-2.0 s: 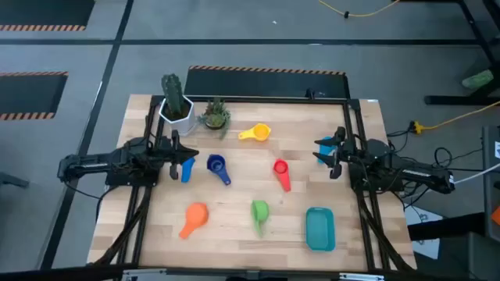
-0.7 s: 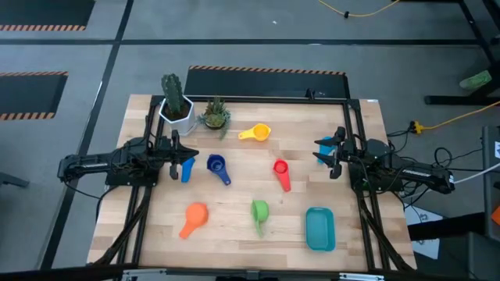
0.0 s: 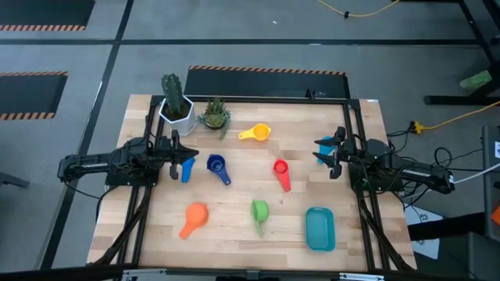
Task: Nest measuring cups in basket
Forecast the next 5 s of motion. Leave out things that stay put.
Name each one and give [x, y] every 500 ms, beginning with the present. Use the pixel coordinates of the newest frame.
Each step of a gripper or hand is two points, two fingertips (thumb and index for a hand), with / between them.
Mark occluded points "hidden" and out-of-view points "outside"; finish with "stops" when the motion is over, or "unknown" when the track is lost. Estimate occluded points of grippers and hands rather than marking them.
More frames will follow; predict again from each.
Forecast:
robot's left gripper: [199, 153]/[199, 153] [199, 153]/[199, 153] [198, 146]/[199, 152] [198, 145]/[198, 151] [192, 141]/[191, 146] [192, 183]/[191, 184] [181, 211]/[184, 211] [172, 226]/[177, 228] [174, 226]/[179, 229] [176, 227]/[181, 231] [181, 234]/[185, 238]

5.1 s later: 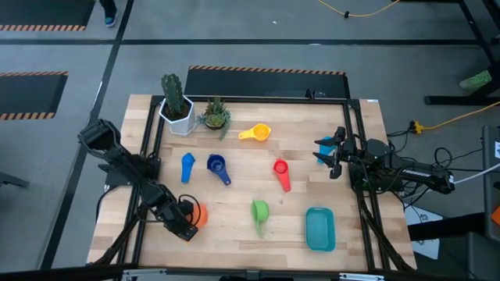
orange measuring cup: [195, 218] [196, 221] [203, 222] [215, 214] [232, 199] [248, 175] [250, 151] [249, 150] [254, 157] stops
human hand: outside outside [51, 54]/[59, 59] [41, 99]/[52, 104] outside outside outside outside outside outside outside
robot's left gripper: [181, 235]/[186, 238] [182, 236]/[186, 239] [188, 236]/[188, 237] [202, 228]/[202, 228] [225, 208]/[226, 208] [245, 172]/[245, 172] [236, 140]/[236, 140] [240, 147]/[240, 147] [242, 148]/[242, 149] [242, 147]/[243, 150] [249, 153]/[250, 156]

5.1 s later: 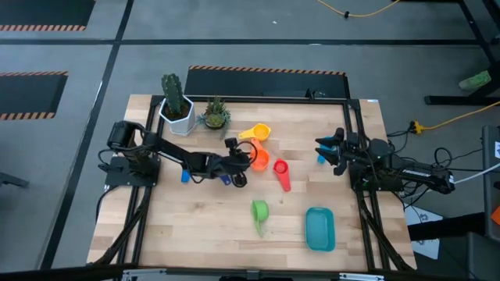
green measuring cup: [259, 215] [259, 215] [259, 215] [259, 215] [260, 214] [261, 216] [262, 213] [266, 195] [270, 176] [266, 158] [263, 158]
robot's left gripper: [252, 154]/[253, 158] [263, 169]/[264, 174] [251, 203]/[250, 208] [253, 202]/[251, 208] [257, 201]/[255, 207] [258, 201]/[256, 207] [261, 206]/[260, 209] [263, 203]/[263, 205] [260, 176]/[261, 177] [257, 158]/[257, 158] [252, 155]/[252, 155]

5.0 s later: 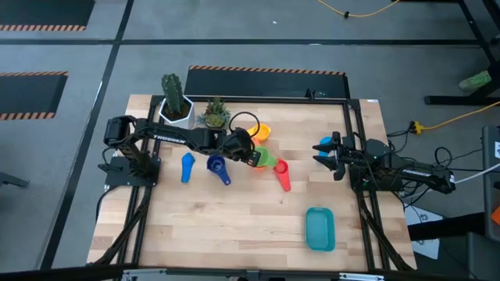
robot's left gripper: [252, 155]/[252, 155] [251, 154]/[254, 155] [250, 150]/[253, 153] [241, 146]/[244, 149] [240, 147]/[243, 150] [241, 148]/[244, 150] [242, 147]/[245, 150] [242, 147]/[245, 150] [242, 147]/[245, 150] [237, 147]/[240, 150] [244, 142]/[247, 145]
robot's right gripper: [313, 156]/[313, 148] [313, 156]/[313, 148] [318, 160]/[315, 150] [314, 160]/[312, 149] [291, 171]/[291, 161] [280, 176]/[280, 166] [276, 180]/[277, 170] [276, 183]/[275, 173] [274, 165]/[277, 155] stops

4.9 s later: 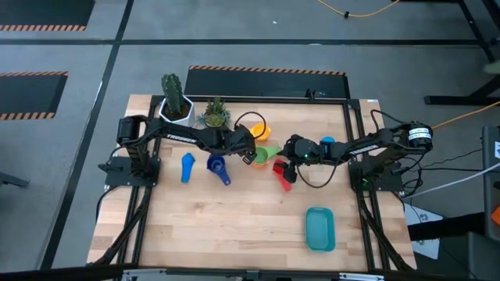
robot's left gripper: [243, 142]/[246, 144] [241, 143]/[244, 146] [236, 150]/[239, 153] [240, 146]/[243, 149] [245, 137]/[248, 140] [242, 138]/[245, 141] [243, 145]/[246, 148] [244, 143]/[247, 146] [244, 142]/[247, 145] [245, 144]/[249, 147] [251, 141]/[254, 144]
robot's right gripper: [274, 164]/[277, 154] [274, 164]/[277, 155] [275, 164]/[278, 155] [275, 164]/[277, 154] [274, 161]/[277, 152] [274, 167]/[275, 157] [283, 170]/[283, 160] [280, 166]/[282, 156] [279, 164]/[281, 154] [279, 163]/[281, 154] [275, 159]/[277, 150]

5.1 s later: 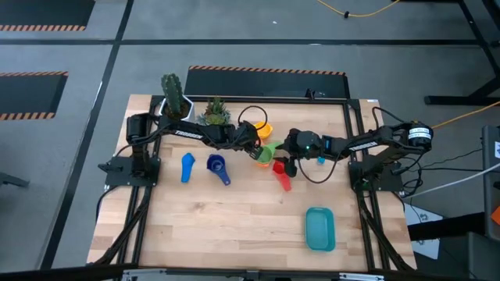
green measuring cup: [266, 153] [266, 153] [266, 153] [264, 153] [260, 156] [258, 158] stops
robot's left gripper: [251, 141]/[254, 144] [250, 143]/[253, 145] [250, 143]/[253, 145] [251, 143]/[254, 145] [252, 145]/[255, 148] [248, 142]/[251, 145] [236, 139]/[237, 143] [222, 147]/[221, 151] [224, 152]/[223, 157] [222, 156]/[221, 159] [221, 159]/[220, 161]
robot's right gripper: [273, 158]/[275, 149] [275, 159]/[276, 149] [284, 152]/[287, 143] [273, 148]/[276, 139] [263, 149]/[265, 140] [271, 151]/[274, 142] [281, 152]/[282, 142] [278, 162]/[279, 152] stops

